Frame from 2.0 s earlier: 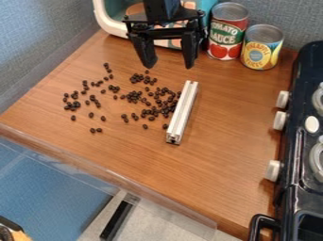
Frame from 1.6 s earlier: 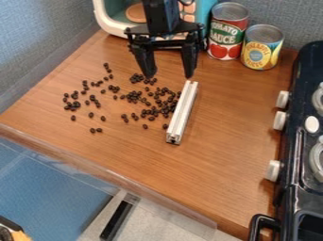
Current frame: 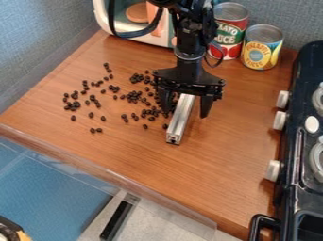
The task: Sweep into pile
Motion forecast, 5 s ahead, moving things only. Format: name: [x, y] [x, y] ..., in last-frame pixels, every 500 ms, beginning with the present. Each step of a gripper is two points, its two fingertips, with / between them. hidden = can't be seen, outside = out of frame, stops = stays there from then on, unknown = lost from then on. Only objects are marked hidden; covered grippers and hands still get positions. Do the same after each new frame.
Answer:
silver aluminum bar: [182, 112] [175, 101] [168, 90] [140, 82] [100, 79] [76, 81] [61, 83] [59, 87] [63, 91] [73, 93] [84, 96]
black robot gripper: [166, 114]/[203, 117] [162, 103]/[192, 106] [158, 93]/[180, 95] [131, 85]/[149, 88] [90, 80]/[107, 85] [66, 79]/[83, 85] [50, 80]/[67, 87] [49, 84]/[65, 92] [52, 88]/[69, 96] [63, 92]/[80, 100] [73, 96]/[91, 103]

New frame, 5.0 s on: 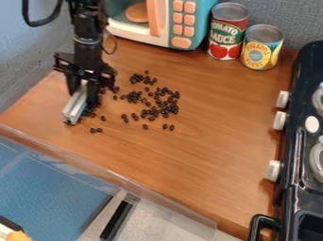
silver aluminum bar: [84, 96] [105, 102] [126, 104] [144, 106] [148, 96] [129, 72] [96, 67] [81, 71] [83, 69] [89, 68] [105, 73]
dark coffee beans: [133, 100] [141, 101] [149, 102] [160, 104] [169, 105] [174, 105] stops
black robot gripper: [73, 96]/[91, 103] [95, 104]/[113, 108] [116, 106]/[135, 109] [135, 109]/[153, 110] [138, 100]/[157, 102] [120, 76]/[139, 79] [85, 68]/[104, 71] [70, 71]/[87, 77] [73, 69]/[89, 75] [79, 68]/[94, 75] [95, 72]/[111, 80]

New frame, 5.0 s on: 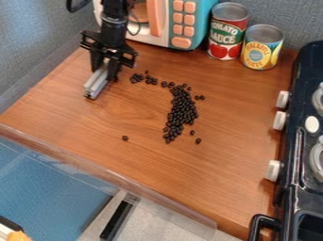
silver aluminum bar: [105, 73] [142, 77] [146, 83] [152, 88] [161, 91] [151, 82] [105, 71] [94, 85] [91, 101] [88, 116] [90, 125]
dark coffee beans: [175, 105] [177, 106] [178, 106] [179, 107] [182, 108] stops
black robot gripper: [95, 72]/[111, 80] [132, 76]/[148, 84] [138, 82]/[153, 90] [143, 86]/[158, 94] [152, 90]/[168, 98] [141, 81]/[157, 88] [95, 71]/[113, 76] [84, 87]/[102, 92] [81, 103]/[99, 107] [77, 118]/[96, 122] [80, 127]/[99, 130]

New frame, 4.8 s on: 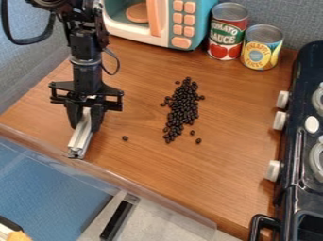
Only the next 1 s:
silver aluminum bar: [86, 126] [97, 124] [107, 123]
black robot gripper: [75, 128]/[94, 131] [86, 127]/[106, 129] [97, 126]/[117, 127]

